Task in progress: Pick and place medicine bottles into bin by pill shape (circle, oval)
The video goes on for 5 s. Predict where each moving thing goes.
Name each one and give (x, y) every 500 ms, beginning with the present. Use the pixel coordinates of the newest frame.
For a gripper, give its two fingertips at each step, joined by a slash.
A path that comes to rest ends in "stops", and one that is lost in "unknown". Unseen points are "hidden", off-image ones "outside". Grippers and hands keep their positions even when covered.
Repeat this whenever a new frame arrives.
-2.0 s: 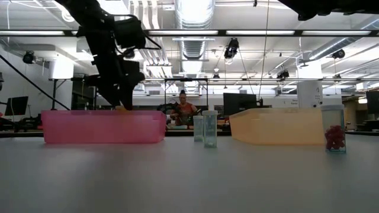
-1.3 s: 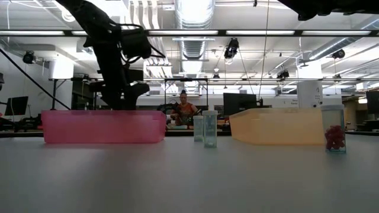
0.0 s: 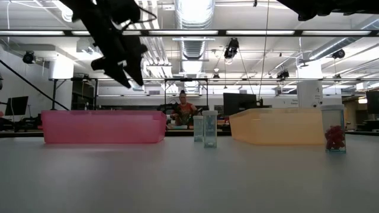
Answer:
clear pill bottle: (198, 128) (198, 128) (198, 128) (198, 128) (198, 128) (198, 128) (198, 128) (198, 128) (198, 128) (198, 128) (208, 96)
robot's left gripper: (129, 86)/(140, 84) (159, 41)/(165, 37) (169, 12)/(173, 8) (165, 10)/(168, 6) (159, 9)/(161, 5) stops
robot's right gripper: outside (275, 4)/(271, 12) (258, 32)/(258, 41) (227, 34)/(232, 40) (204, 64)/(211, 68) (196, 95)/(205, 96) (189, 110)/(198, 109) (189, 122)/(198, 121) (191, 123)/(198, 123) (192, 122)/(197, 121) (203, 89)/(208, 89)

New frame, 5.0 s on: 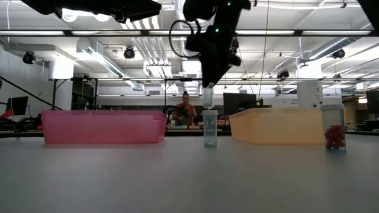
clear pill bottle: (208, 96) (236, 81) (250, 101) (261, 118) hidden hidden hidden hidden hidden hidden hidden
robot's right gripper: (203, 89)/(208, 89) (232, 75)/(236, 76) (248, 101)/(252, 101) (253, 116)/(258, 115) (252, 119)/(257, 118) (251, 119)/(258, 118) (250, 118)/(258, 117) (243, 100)/(251, 100) (229, 61)/(234, 67) (229, 35)/(228, 44) (228, 38)/(227, 46)

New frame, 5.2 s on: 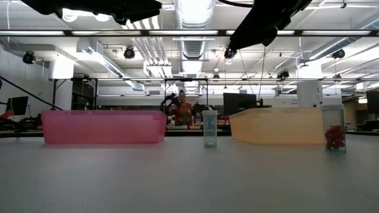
clear bottle with red pills: (334, 129) (334, 129) (334, 129) (334, 129) (334, 129) (334, 129) (334, 129) (333, 129) (329, 128) (312, 115) (293, 99)
robot's left gripper: (158, 11)/(159, 5) (158, 11)/(159, 5) (161, 13)/(160, 1) (173, 16)/outside (188, 20)/(188, 5) (188, 17)/(188, 1) stops
robot's right gripper: (228, 39)/(228, 47) (247, 47)/(246, 58) (267, 52)/(257, 59) (263, 39)/(251, 46) (271, 3)/(261, 19) (375, 27)/(366, 58) (378, 86)/(362, 95) outside/(349, 116) (343, 120)/(325, 119) (335, 133)/(324, 131) (327, 127)/(321, 126)

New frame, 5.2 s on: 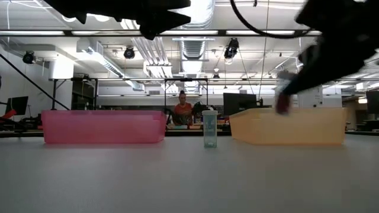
clear bottle with red pills: (285, 93) (213, 57) (192, 60) (191, 65) (191, 67) (191, 67) (191, 67) (174, 63) (137, 74) hidden hidden
robot's left gripper: (188, 17)/(188, 3) (170, 1)/outside (176, 27)/(174, 14) (192, 50)/(193, 42) (192, 56)/(193, 50) (192, 55)/(192, 52) (192, 55)/(192, 53) (175, 51)/(176, 50) (137, 63)/(140, 63) (120, 93)/(124, 93) (122, 109)/(125, 110)
robot's right gripper: (285, 95)/(283, 95) (211, 54)/(211, 57) (189, 56)/(191, 58) (188, 66)/(190, 67) (188, 66)/(190, 67) (188, 65)/(190, 67) (187, 64)/(190, 67) (207, 50)/(209, 54) (223, 47)/(224, 52) (220, 50)/(221, 55) (219, 53)/(221, 57)

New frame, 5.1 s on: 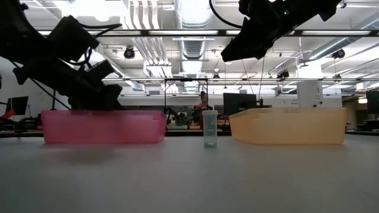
robot's left gripper: (122, 112)/(125, 113) (122, 115)/(125, 115) (120, 116)/(124, 116) (118, 116)/(125, 117) (118, 107)/(125, 108) (125, 71)/(131, 70) (141, 12)/(144, 8) (141, 4)/(145, 1) outside stops
robot's right gripper: (219, 53)/(221, 57) (220, 53)/(221, 57) (220, 54)/(221, 58) (220, 54)/(221, 58) (220, 55)/(222, 59) (223, 58)/(224, 63) (220, 51)/(221, 57) (203, 58)/(205, 64) (204, 89)/(207, 92) (203, 115)/(205, 114) (199, 116)/(201, 114)

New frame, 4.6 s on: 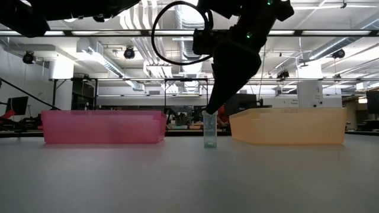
clear pill bottle: (210, 129) (210, 129) (210, 129) (210, 129) (212, 122) (223, 89) (248, 78) (278, 103) hidden hidden hidden
robot's right gripper: (203, 116)/(205, 115) (199, 116)/(201, 115) (202, 120)/(203, 118) (201, 120)/(202, 119) (201, 120)/(202, 119) (208, 83)/(209, 84) (244, 66)/(246, 67) (276, 99)/(280, 99) (280, 114)/(284, 113) (280, 119)/(284, 118) (277, 116)/(284, 114)

